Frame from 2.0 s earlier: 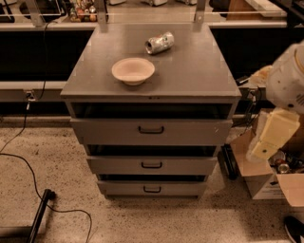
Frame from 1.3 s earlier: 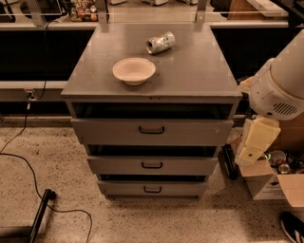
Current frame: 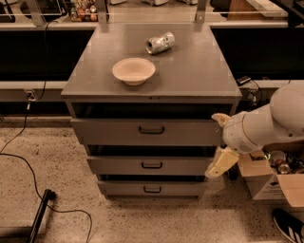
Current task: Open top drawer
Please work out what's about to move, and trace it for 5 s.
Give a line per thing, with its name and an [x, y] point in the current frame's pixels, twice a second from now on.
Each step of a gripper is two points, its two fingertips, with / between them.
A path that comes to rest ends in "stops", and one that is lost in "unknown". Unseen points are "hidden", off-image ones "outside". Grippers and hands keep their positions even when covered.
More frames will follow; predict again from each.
gray top drawer: [152, 125] [152, 125] [152, 125] [152, 125] [152, 125] [152, 126] [152, 126] [152, 128] [152, 131] stops
robot gripper: [213, 117]/[209, 175] [201, 116]/[202, 173] [195, 114]/[197, 168] [192, 112]/[195, 163] [192, 109]/[193, 157] [193, 113]/[193, 151] [193, 116]/[192, 144] [193, 121]/[192, 140] [193, 126]/[192, 144] [192, 127]/[192, 149] [192, 123]/[194, 153]

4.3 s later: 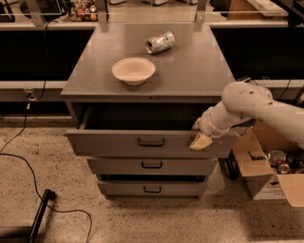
gray top drawer: [152, 132] [152, 132] [152, 131] [152, 132] [152, 135] [151, 140] [151, 150] stops
robot gripper: [192, 129]/[192, 147] [192, 124]/[193, 151] [192, 119]/[194, 155] [192, 120]/[195, 157] [193, 131]/[196, 155] [194, 139]/[197, 156] [193, 143]/[198, 164] [194, 128]/[203, 172] [193, 130]/[200, 165] [193, 137]/[196, 157] [196, 147]/[199, 158]

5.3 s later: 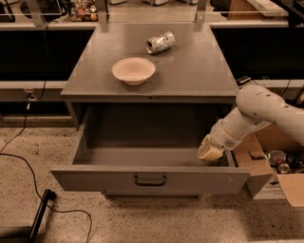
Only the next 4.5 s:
gray top drawer: [151, 151] [151, 152] [151, 155] [151, 160] [151, 165] stops
robot gripper: [199, 154]/[200, 158] [194, 163]/[197, 167] [193, 168]/[196, 172] [197, 177]/[200, 181] [198, 184]/[201, 188] [197, 183]/[199, 187] [194, 165]/[196, 169] [196, 154]/[198, 158] [197, 148]/[199, 152] [195, 147]/[197, 152]

